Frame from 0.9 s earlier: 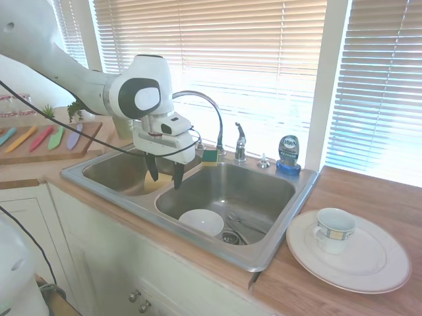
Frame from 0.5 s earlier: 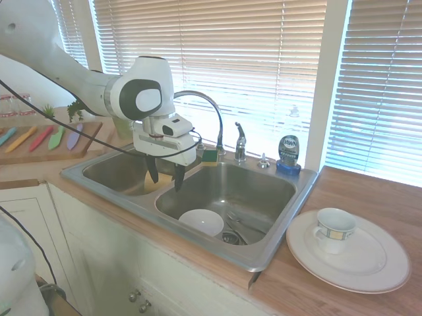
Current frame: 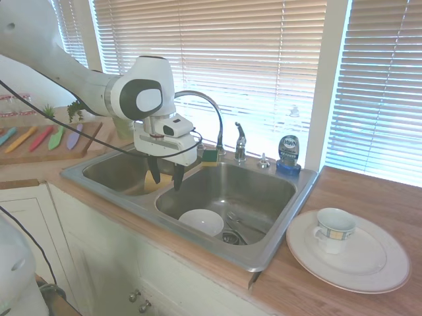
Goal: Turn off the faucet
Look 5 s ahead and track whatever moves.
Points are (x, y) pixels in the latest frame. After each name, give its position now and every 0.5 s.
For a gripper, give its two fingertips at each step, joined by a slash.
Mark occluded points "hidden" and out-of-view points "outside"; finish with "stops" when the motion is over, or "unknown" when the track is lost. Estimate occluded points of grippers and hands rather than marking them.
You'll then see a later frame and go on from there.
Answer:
gripper: (179, 188)/(159, 180) (175, 186)/(164, 182) (178, 178)/(176, 177) (208, 149)/(208, 149) (225, 130)/(225, 130) (238, 115)/(238, 115) (242, 123)/(242, 123) (242, 128)/(242, 128) (242, 134)/(242, 134) (240, 143)/(240, 143) (220, 156)/(220, 156)

